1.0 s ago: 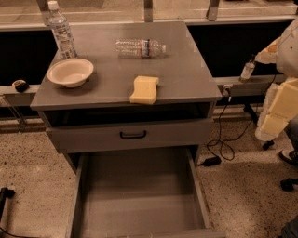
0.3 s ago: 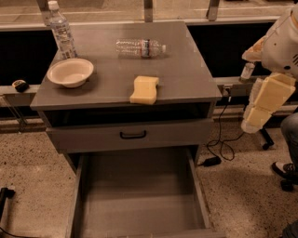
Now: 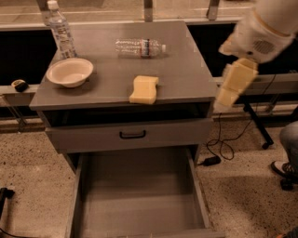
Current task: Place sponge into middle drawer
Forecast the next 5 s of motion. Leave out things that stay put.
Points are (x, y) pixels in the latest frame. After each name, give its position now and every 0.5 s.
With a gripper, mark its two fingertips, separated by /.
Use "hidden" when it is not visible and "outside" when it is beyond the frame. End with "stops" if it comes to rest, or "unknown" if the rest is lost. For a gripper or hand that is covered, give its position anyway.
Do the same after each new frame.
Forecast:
yellow sponge: (144, 90) (144, 90) (145, 90) (146, 90) (146, 91) (146, 90) (147, 91) (157, 108) (161, 117) (160, 149) (156, 165)
robot gripper: (220, 109)/(221, 50) (179, 90)/(183, 44) (157, 91)/(161, 51) (145, 101)/(148, 64) (133, 112)/(135, 77) (131, 109)/(132, 81) (131, 105)/(131, 86) (139, 106)/(139, 96) (142, 108)/(141, 101) (144, 140)/(144, 132) (142, 155)/(142, 147)

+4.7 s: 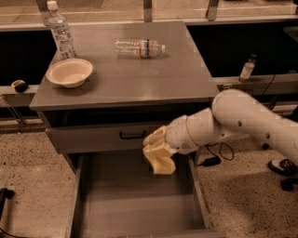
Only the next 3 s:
yellow sponge: (160, 160) (154, 167) (149, 174) (141, 177) (142, 177) (146, 180) (149, 191)
robot gripper: (145, 151)/(145, 143) (141, 157)/(141, 149) (136, 164)/(136, 156) (132, 166)/(133, 159) (134, 168)/(135, 161) (139, 172)/(139, 165) (141, 185)/(141, 176)

